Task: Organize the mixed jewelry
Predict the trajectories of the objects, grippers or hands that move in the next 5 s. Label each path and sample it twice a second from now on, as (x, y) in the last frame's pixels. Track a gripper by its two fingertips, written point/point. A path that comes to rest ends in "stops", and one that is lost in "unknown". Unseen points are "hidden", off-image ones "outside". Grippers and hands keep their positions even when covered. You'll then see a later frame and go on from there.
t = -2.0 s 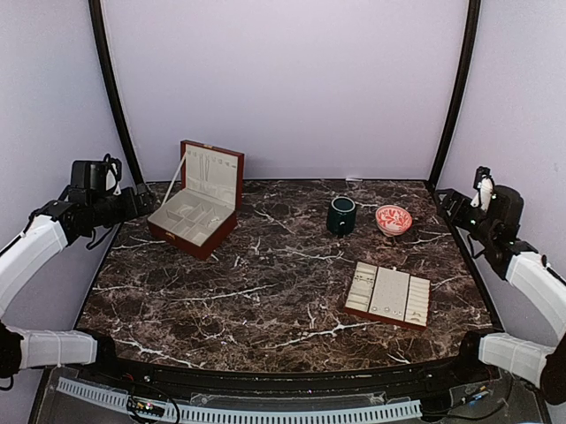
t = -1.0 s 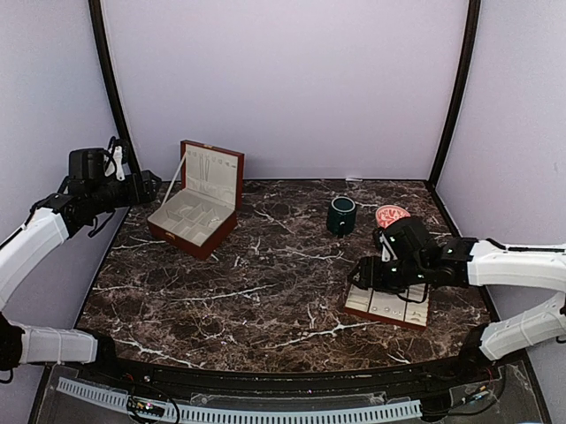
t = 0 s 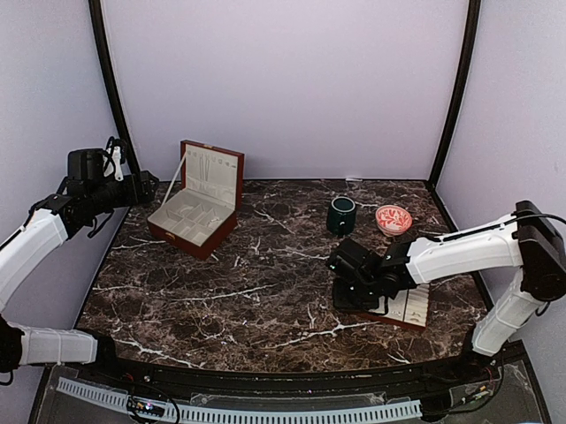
cream jewelry tray with brown rim: (387, 295) (381, 296) (375, 297) (336, 293) (311, 292) stops
robot's left gripper: (128, 186)/(158, 181) (126, 187)/(156, 182) (126, 187)/(156, 182) (126, 187)/(156, 182) (127, 188)/(157, 183) (130, 188)/(159, 184) (133, 190)/(162, 185) (134, 190)/(163, 185) (136, 191)/(164, 185) (171, 204)/(191, 200) (226, 233)/(236, 230)
robot's right gripper: (335, 301)/(346, 302) (337, 302)/(347, 303) (334, 304)/(342, 303) (289, 311)/(295, 309) (264, 316)/(273, 311) (248, 284)/(260, 277) (246, 272)/(254, 266) (241, 267)/(248, 262) (246, 268)/(248, 266) (256, 264)/(256, 264) (256, 229)/(256, 229)

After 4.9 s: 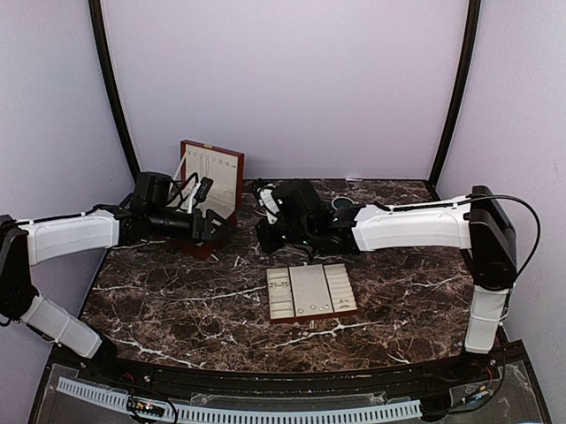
gold ring: hidden hidden hidden hidden hidden (255, 247) (255, 250) (256, 251) (291, 241) (312, 248) (332, 255)
robot's left gripper: (224, 232)/(235, 229) (233, 238)/(240, 235) (237, 241)/(241, 239) (240, 241)/(241, 240) (244, 242)/(245, 242) (249, 245)/(249, 245) (251, 248)/(251, 249) (251, 249)/(251, 250) (249, 239)/(258, 246) (272, 254)/(285, 261) (267, 267)/(281, 276)
robot's right gripper: (257, 229)/(257, 229) (251, 236)/(251, 236) (245, 236)/(245, 236) (245, 237)/(245, 237) (253, 220)/(268, 211) (255, 238)/(263, 232) (253, 245)/(258, 242) (255, 247)/(255, 246) (294, 238)/(295, 238) (335, 252)/(335, 251) (338, 253)/(338, 252)

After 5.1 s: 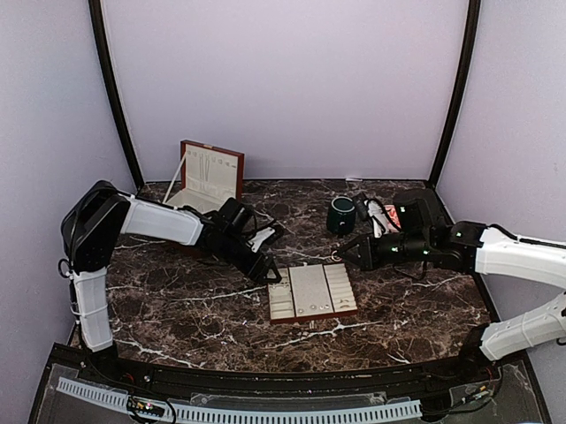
cream jewelry tray with brown rim: (311, 292) (331, 303) (330, 304) (330, 304) (330, 304) (330, 304) (330, 304) (330, 305) (338, 315) (342, 324) (342, 324)
gold ring: (337, 256) (351, 266) hidden hidden hidden hidden hidden hidden hidden hidden hidden
robot's left gripper: (268, 272)/(280, 281) (287, 314)/(295, 327) (303, 256)/(320, 262) (316, 253)/(332, 260) (327, 261)/(335, 267) (312, 267)/(321, 275) (315, 238)/(326, 246) (312, 263)/(320, 270) (302, 283)/(309, 289) (297, 292)/(306, 299) (293, 279)/(304, 286)
robot's right gripper: (339, 253)/(340, 253) (354, 261)/(355, 261) (368, 269)/(369, 269) (370, 270)/(371, 270) (368, 273)/(369, 273) (364, 271)/(365, 271) (363, 271)/(364, 271) (362, 272)/(363, 272) (358, 274)/(358, 274) (343, 281)/(344, 281) (342, 285)/(343, 284)

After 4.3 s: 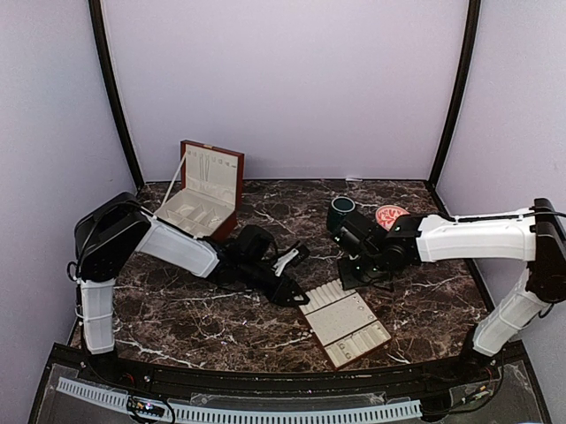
robot's left gripper: (300, 294)/(307, 300) (295, 284)/(305, 290) (290, 280)/(301, 286) (287, 274)/(299, 280) (283, 273)/(296, 279) (279, 274)/(291, 281) (266, 272)/(282, 279) (256, 264)/(273, 271) (257, 270)/(274, 275) stops
robot's right gripper: (349, 278)/(350, 278) (343, 287)/(344, 287) (340, 284)/(341, 284) (338, 285)/(339, 284) (336, 289)/(337, 288) (336, 289)/(336, 288) (330, 280)/(340, 274) (344, 295)/(361, 287) (342, 285)/(368, 279) (337, 284)/(364, 280) (333, 284)/(359, 280)

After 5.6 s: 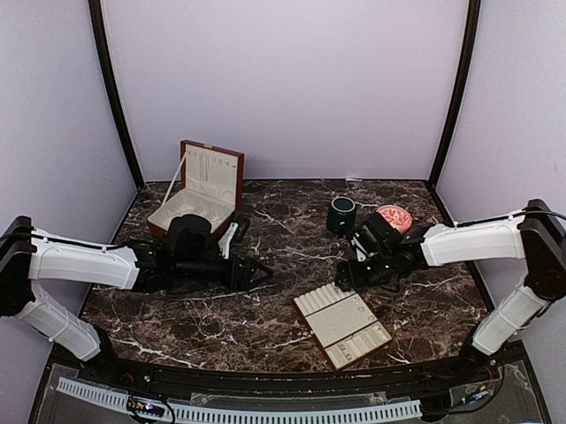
robot's left gripper: (256, 269)/(272, 274) (229, 251)/(247, 251) (207, 235)/(225, 236) (205, 244)/(223, 246) (206, 244)/(223, 247) (206, 245)/(224, 248) (207, 247)/(224, 249) (207, 247)/(225, 250) (219, 252)/(233, 254) (248, 280)/(256, 281) (259, 289)/(264, 291)
robot's right gripper: (337, 282)/(363, 278) (318, 276)/(342, 270) (272, 333)/(292, 321) (246, 322)/(256, 315) (247, 324)/(253, 317) (246, 324)/(250, 317) (240, 327)/(244, 318) (238, 325)/(239, 321) (257, 307)/(258, 306) (273, 284)/(273, 283) (272, 279)/(272, 278)

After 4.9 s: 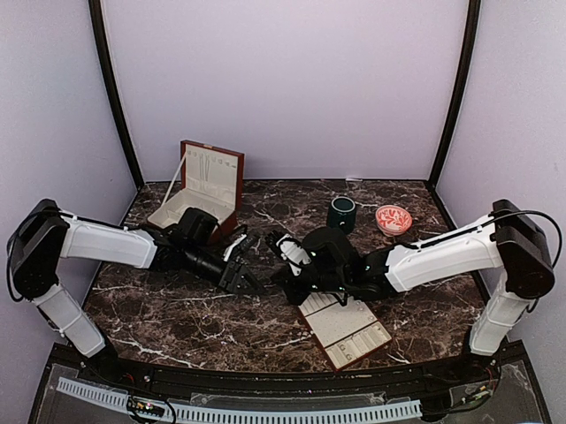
robot's left gripper: (259, 290)/(264, 291) (263, 288)/(267, 289) (265, 287)/(267, 288) (267, 287)/(267, 287) (267, 275)/(267, 275) (264, 262)/(264, 263) (264, 264)/(264, 264) (264, 265)/(264, 265) (264, 265)/(264, 266) (266, 262)/(263, 269) (256, 243)/(260, 254)
robot's right gripper: (272, 278)/(272, 278) (270, 279)/(270, 279) (269, 279)/(269, 279) (266, 281)/(270, 277) (276, 260)/(286, 252) (277, 257)/(284, 251) (269, 258)/(273, 253) (267, 263)/(269, 260) (267, 263)/(267, 262) (272, 260)/(273, 259) (312, 277)/(312, 276)

